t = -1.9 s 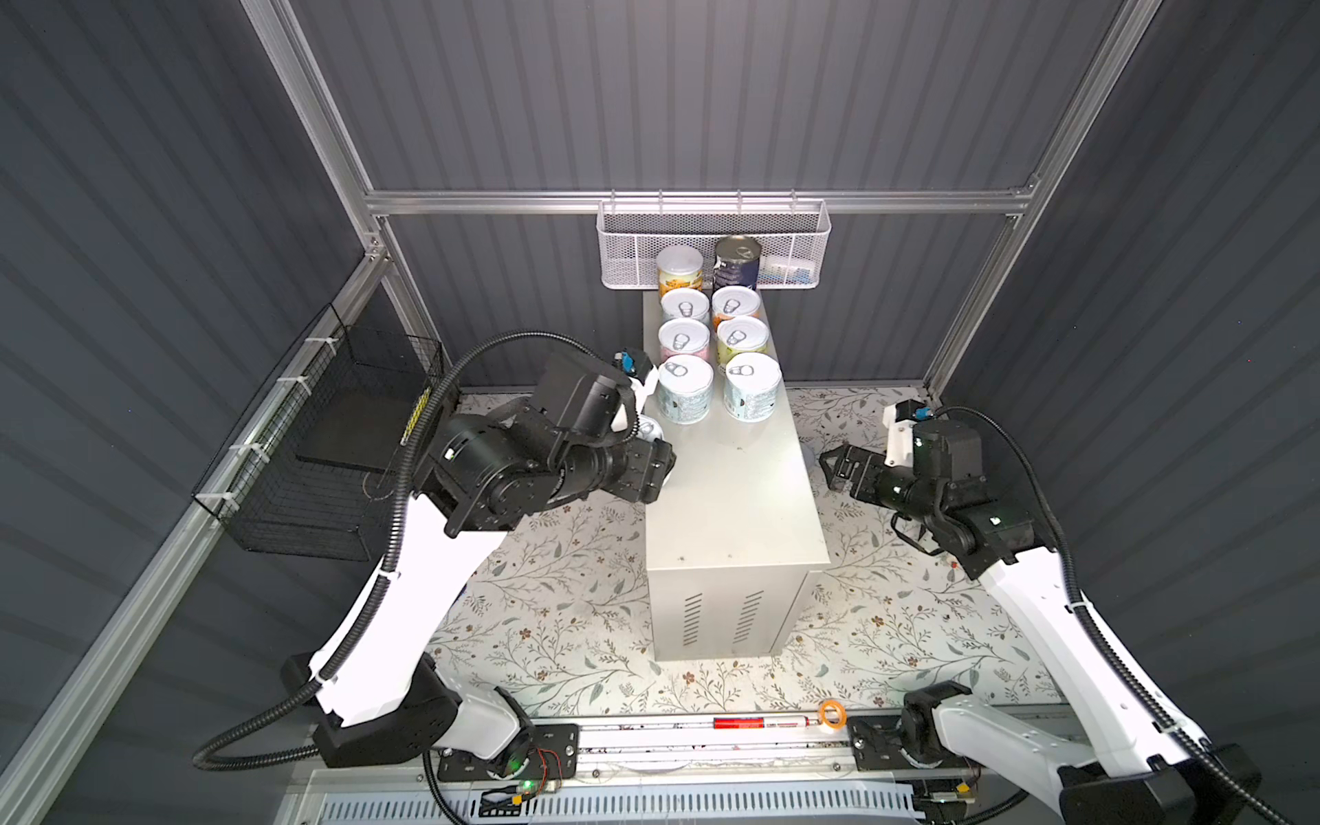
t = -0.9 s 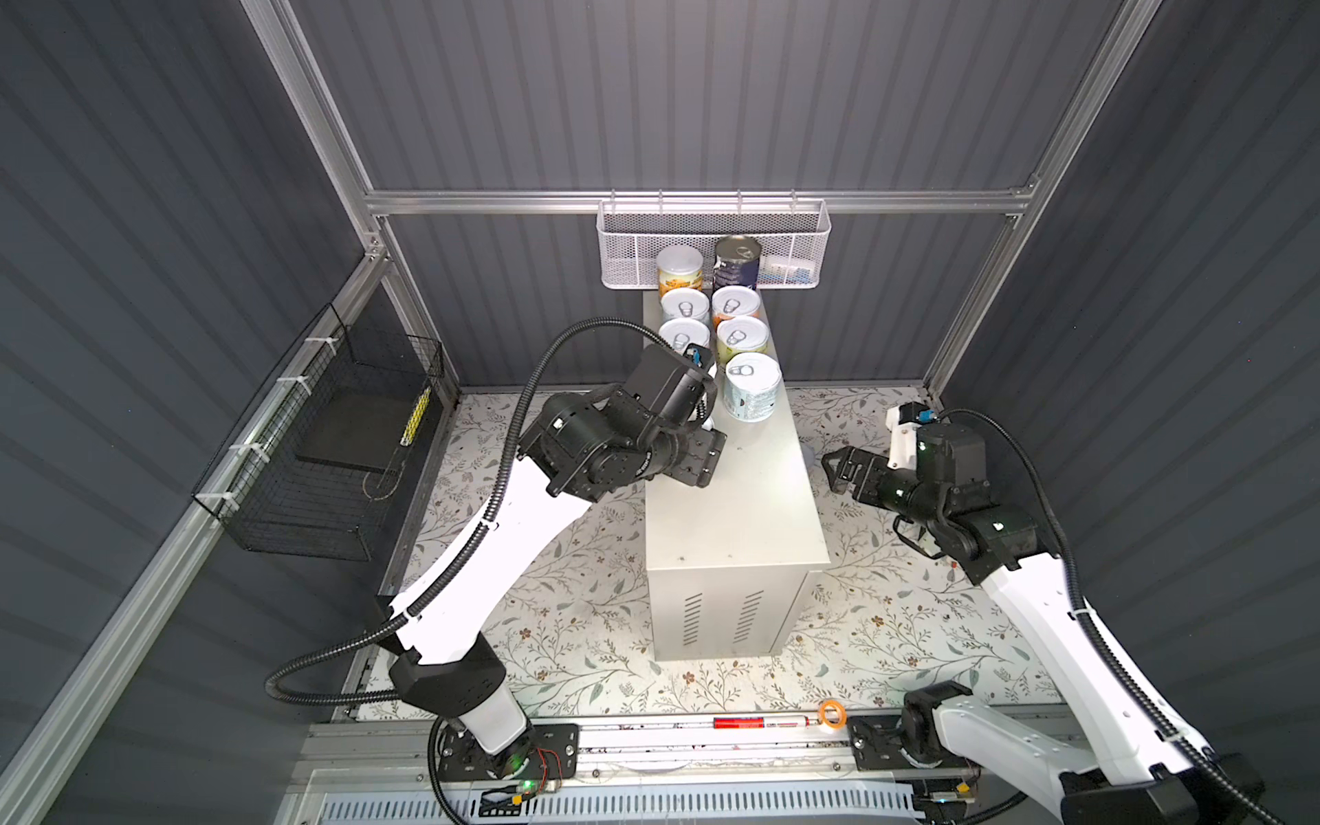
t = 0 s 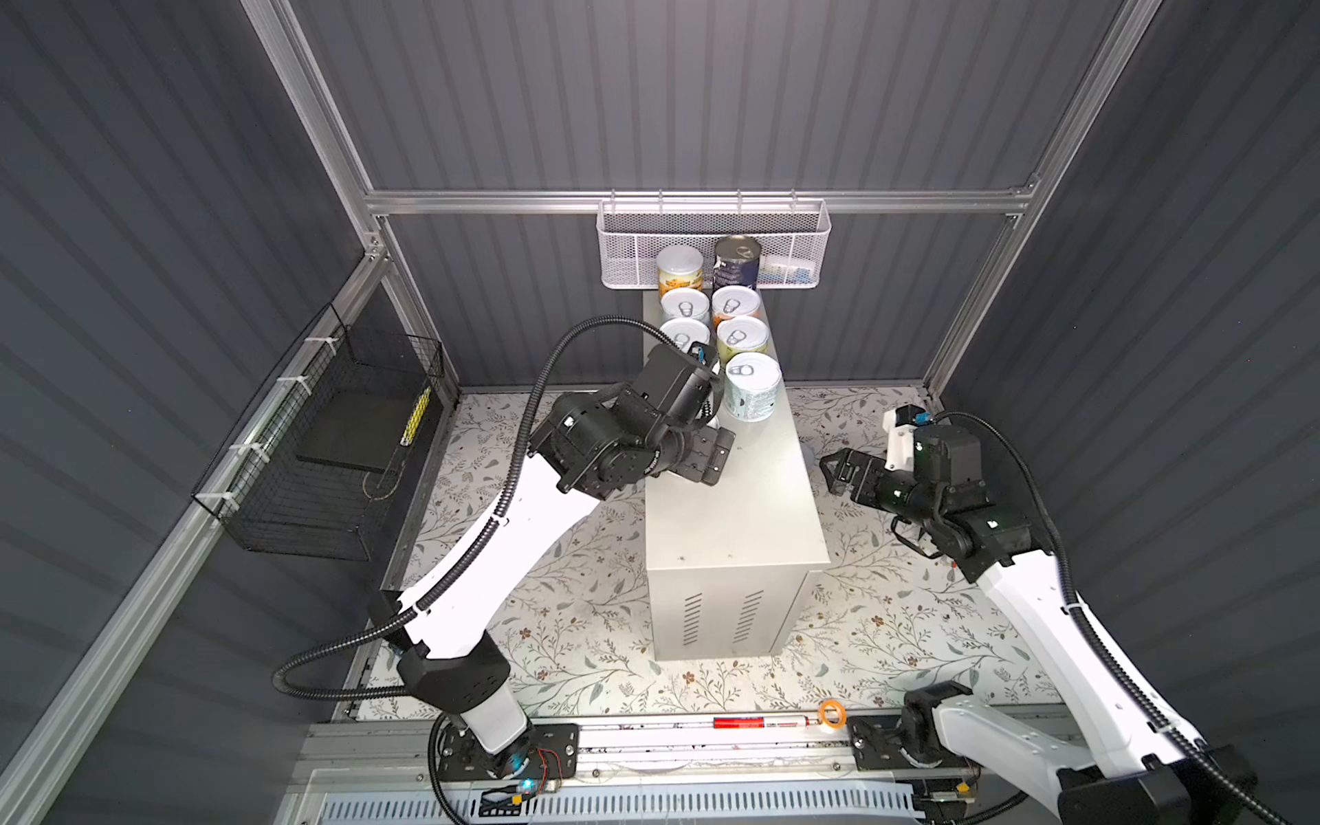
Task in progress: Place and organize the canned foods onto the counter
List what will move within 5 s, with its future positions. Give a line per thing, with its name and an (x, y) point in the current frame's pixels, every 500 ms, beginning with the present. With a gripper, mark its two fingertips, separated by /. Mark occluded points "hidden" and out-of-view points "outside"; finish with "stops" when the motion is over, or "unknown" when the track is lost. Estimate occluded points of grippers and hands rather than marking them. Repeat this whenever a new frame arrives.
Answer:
left gripper: (722, 456)/(679, 415) (705, 462)/(666, 419) (646, 485)/(641, 439) (583, 469)/(573, 433) (598, 481)/(589, 451) (607, 487)/(599, 459) stops
right gripper: (829, 489)/(823, 460) (829, 489)/(823, 460) (821, 491)/(815, 464) (810, 484)/(808, 455) (804, 461)/(804, 434) (800, 445)/(798, 421) (801, 448)/(795, 423) (809, 469)/(799, 441) (811, 476)/(801, 450) (820, 480)/(814, 452) (839, 472)/(844, 443)

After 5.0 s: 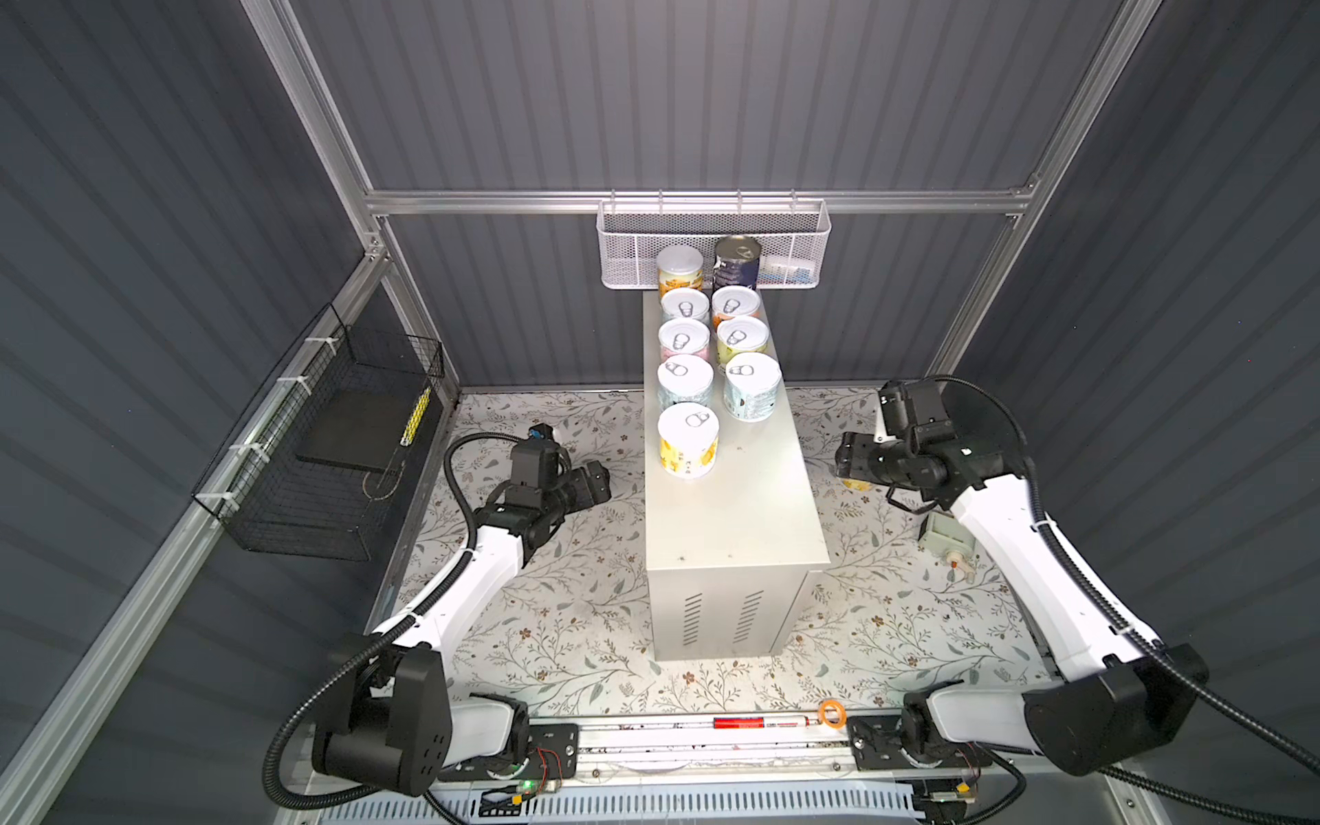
yellow can with white pull-tab lid: (858, 470) (833, 460) (807, 450) (782, 439) (767, 435) stops
left gripper: (608, 495)/(602, 466) (606, 487)/(599, 458) (603, 480)/(597, 450) (600, 472)/(594, 441) (600, 472)/(594, 441) (600, 472)/(594, 441) (600, 472)/(594, 441) (602, 472)/(596, 441) (602, 472)/(596, 441) (604, 469)/(598, 438) (615, 450)/(611, 414)
right gripper: (839, 472)/(844, 443) (815, 470)/(819, 436) (790, 467)/(794, 428) (765, 464)/(769, 421) (749, 458)/(757, 417) (740, 454)/(751, 415) (736, 452)/(749, 412) (738, 450)/(742, 406) (765, 437)/(751, 400) (848, 439)/(840, 395) (811, 464)/(803, 425)

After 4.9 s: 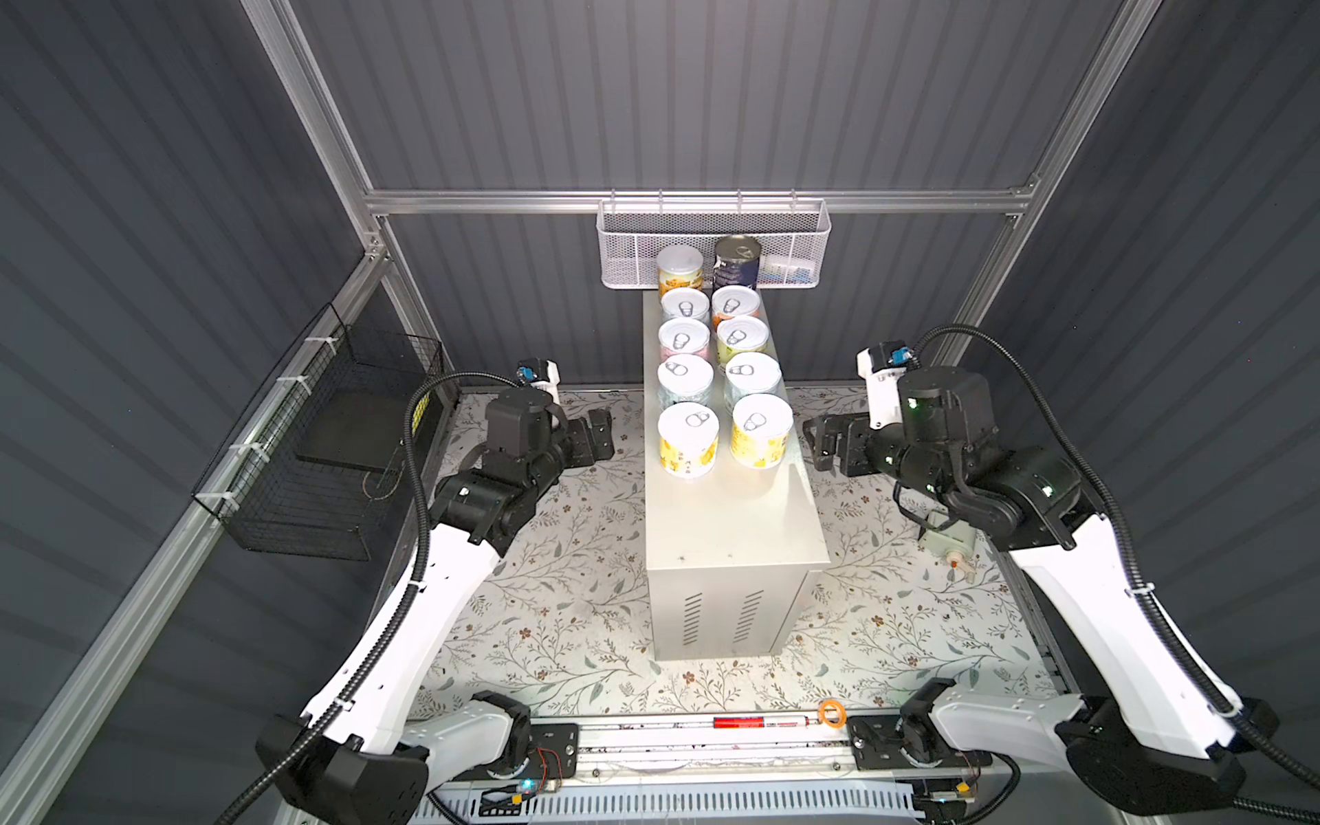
left gripper: (613, 450)/(608, 415) (627, 450)/(625, 412) (648, 483)/(652, 437) (648, 503)/(659, 458) (656, 504)/(666, 462) (635, 510)/(637, 466) (549, 533)/(561, 500) (545, 521)/(526, 510) (556, 519)/(521, 505) (558, 516)/(495, 512) (559, 516)/(491, 514)
right gripper: (813, 464)/(804, 425) (804, 466)/(794, 425) (811, 466)/(800, 425) (817, 471)/(806, 429) (816, 475)/(806, 436) (842, 484)/(833, 445) (851, 511)/(846, 475) (843, 525)/(841, 494) (850, 535)/(856, 505) (855, 529)/(863, 495) (856, 528)/(864, 493)

